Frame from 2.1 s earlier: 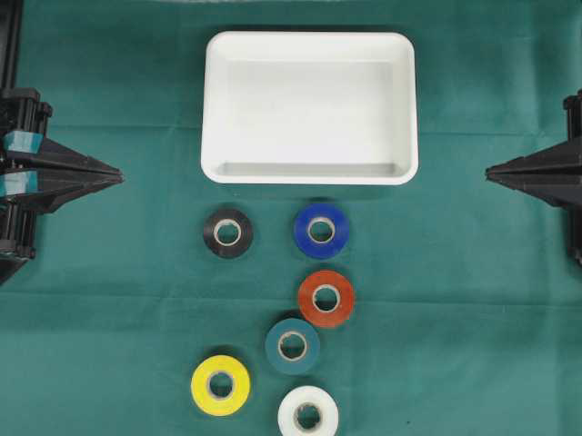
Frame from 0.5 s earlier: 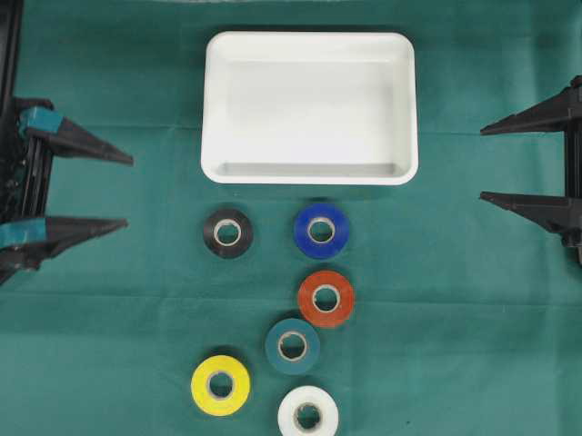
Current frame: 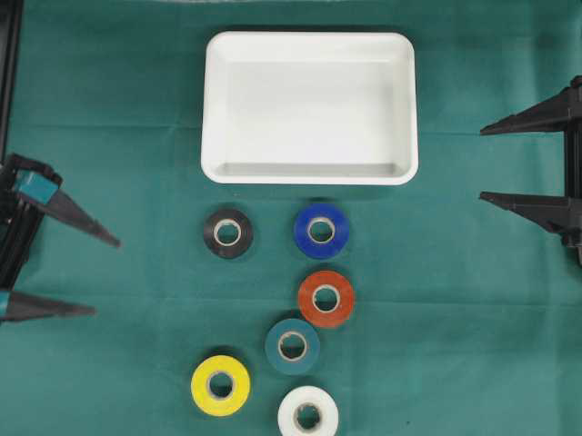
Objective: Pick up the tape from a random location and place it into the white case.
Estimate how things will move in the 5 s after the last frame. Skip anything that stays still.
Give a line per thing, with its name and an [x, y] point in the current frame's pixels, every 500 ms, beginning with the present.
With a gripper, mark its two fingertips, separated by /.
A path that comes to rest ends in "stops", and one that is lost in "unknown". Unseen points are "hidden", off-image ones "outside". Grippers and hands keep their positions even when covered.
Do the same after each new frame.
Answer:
left gripper: [120, 244]/[96, 312] [117, 266]/[89, 331] [181, 299]/[153, 365] [239, 329]/[212, 395] [241, 330]/[214, 393] [244, 324]/[216, 388] [247, 322]/[219, 389] [248, 323]/[220, 389] [250, 327]/[223, 390] [246, 331]/[222, 389] [243, 336]/[221, 387]
right gripper: [480, 133]/[480, 195] [478, 133]/[478, 196] [478, 133]/[478, 196] [477, 133]/[477, 196] [476, 134]/[476, 196] [476, 135]/[476, 197] [475, 136]/[475, 199] [474, 136]/[474, 199] [473, 137]/[473, 200] stops

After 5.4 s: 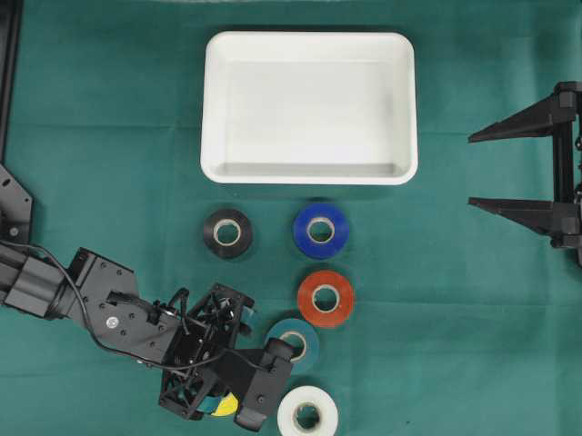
yellow tape roll: [220, 385] [220, 379] [220, 379] [211, 383] [192, 387] [180, 389] [177, 387] [179, 384] [196, 348] [222, 235] [214, 134]
left gripper: [240, 340]/[220, 386] [231, 352]/[224, 370] [231, 354]/[223, 369] [223, 356]/[216, 373] [206, 357]/[198, 375] [194, 357]/[186, 376] [192, 355]/[184, 374] [193, 352]/[185, 371] [207, 316]/[200, 335] [225, 201]/[223, 222] [211, 99]/[213, 120]

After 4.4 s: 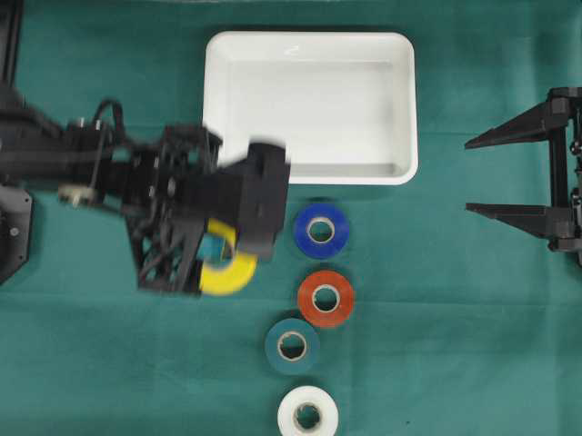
yellow tape roll: [223, 258] [217, 139] [202, 112] [255, 99] [299, 89] [302, 90] [305, 90] [304, 99] [304, 108] [305, 113] [306, 124]
left gripper: [227, 224]/[225, 245] [215, 105]/[216, 126] [196, 78]/[200, 99] [249, 66]/[254, 87] [293, 56]/[297, 77] [296, 57]/[300, 78] [299, 57]/[303, 78] [299, 69]/[302, 88] [299, 80]/[302, 98] [301, 87]/[303, 104] [300, 76]/[307, 121]

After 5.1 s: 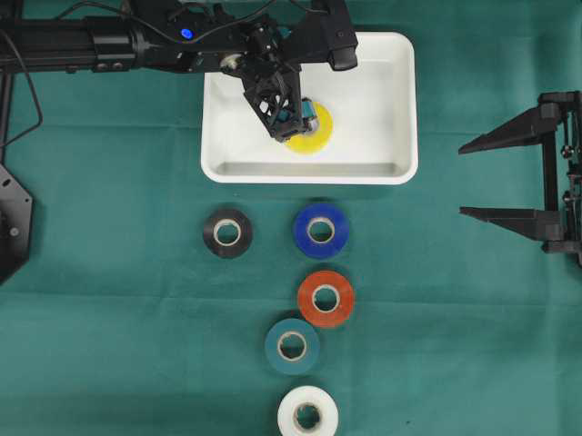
left gripper: [299, 73]/[308, 125] [297, 69]/[307, 123] [300, 95]/[309, 156] [303, 122]/[310, 190] [306, 148]/[311, 224] [224, 144]/[224, 215] [154, 144]/[151, 209] [138, 158]/[135, 220] [125, 170]/[123, 228] stops
right gripper: [457, 151]/[459, 210] [457, 152]/[459, 211] [457, 151]/[459, 210] [457, 150]/[459, 210] [457, 150]/[459, 210] [466, 148]/[468, 208] [474, 148]/[476, 209] [474, 160]/[477, 220] [474, 169]/[478, 228] [473, 171]/[477, 230] [468, 188]/[476, 246]

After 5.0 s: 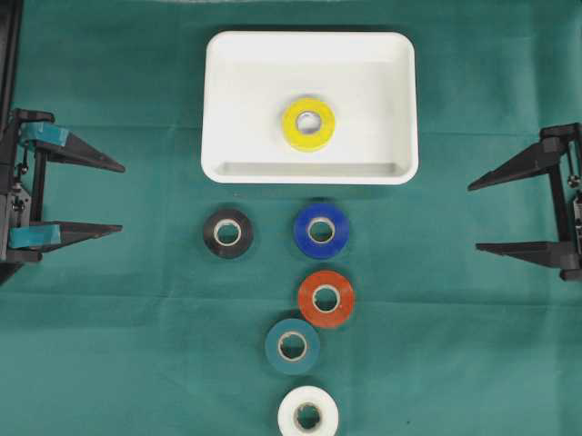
right gripper: [467, 188]/[476, 246] [411, 195]/[418, 254] [354, 203]/[361, 261] [325, 209]/[331, 266] [334, 210]/[340, 267] [344, 211]/[349, 268] [341, 209]/[340, 266] [341, 206]/[329, 262] [345, 204]/[328, 259] [348, 204]/[327, 258] [343, 209]/[322, 260]

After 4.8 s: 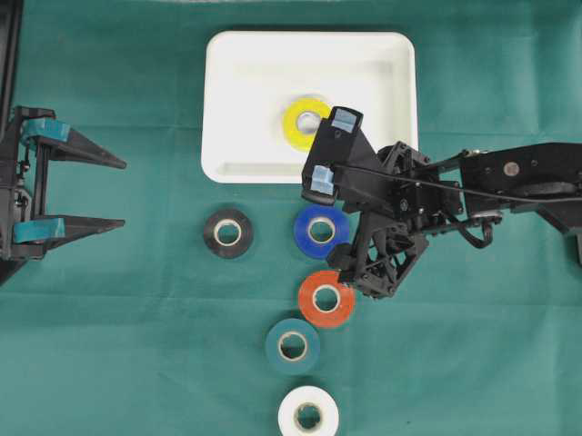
blue tape roll: [321, 230] [321, 230] [321, 230] [321, 230] [321, 230] [318, 225] [318, 225] [323, 217] [334, 198] [343, 184] [345, 183]
right gripper: [347, 205]/[326, 258] [337, 213]/[317, 263] [328, 222]/[307, 268] [321, 227]/[300, 268] [321, 228]/[301, 266] [315, 235]/[307, 251] [315, 235]/[307, 250] [319, 227]/[312, 243] [330, 210]/[322, 228] [338, 197]/[330, 217] [341, 196]/[333, 216]

